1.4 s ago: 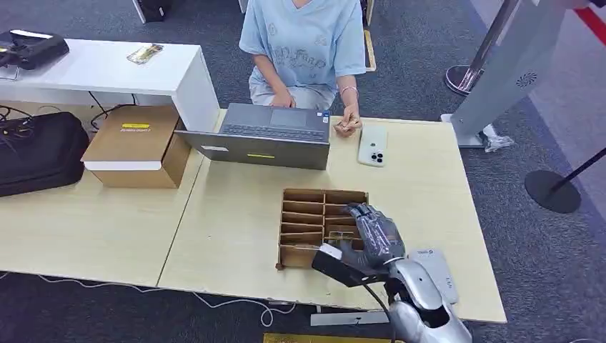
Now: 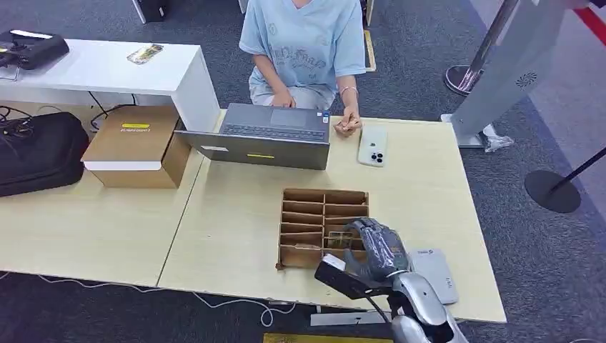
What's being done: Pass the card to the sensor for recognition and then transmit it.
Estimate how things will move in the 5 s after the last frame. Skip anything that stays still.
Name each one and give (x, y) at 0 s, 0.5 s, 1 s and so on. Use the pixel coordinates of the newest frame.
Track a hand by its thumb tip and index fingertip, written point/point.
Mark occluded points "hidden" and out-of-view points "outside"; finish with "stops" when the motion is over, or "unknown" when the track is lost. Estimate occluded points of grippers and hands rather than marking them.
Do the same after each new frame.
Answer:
yellow printed card: (342, 240) (342, 240) (342, 240) (342, 240) (342, 240) (344, 239) (338, 241) (334, 234) (330, 227) (319, 184) (289, 101)
robot hand: (347, 251)/(343, 227) (345, 254)/(343, 223) (343, 253)/(341, 220) (343, 248)/(342, 225) (344, 243)/(343, 231) (342, 240)/(342, 231) (341, 241)/(338, 233) (345, 235)/(340, 228) (350, 227)/(343, 222) (345, 182)/(336, 178) (308, 98)/(299, 93)

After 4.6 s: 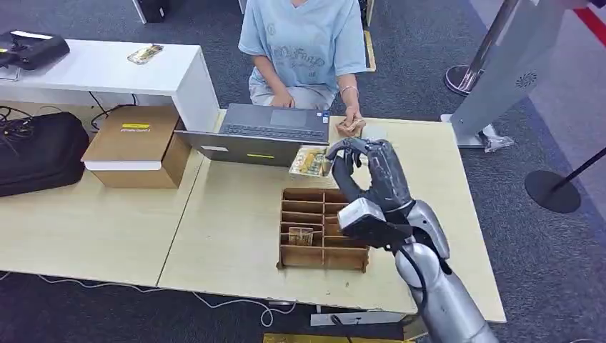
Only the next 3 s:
yellow printed card: (312, 161) (280, 80) hidden hidden hidden hidden (358, 116)
robot hand: (337, 160)/(329, 155) (297, 76)/(289, 70) (305, 74)/(303, 66) (312, 72)/(316, 62) (330, 92)/(348, 73) (348, 112)/(380, 84) (366, 133)/(412, 95)
human hand on the right: (347, 123)/(345, 129) (346, 116)/(343, 122) (332, 92)/(329, 99) (319, 69)/(314, 76) (330, 84)/(330, 90) (341, 98)/(345, 104) (351, 113)/(361, 117)

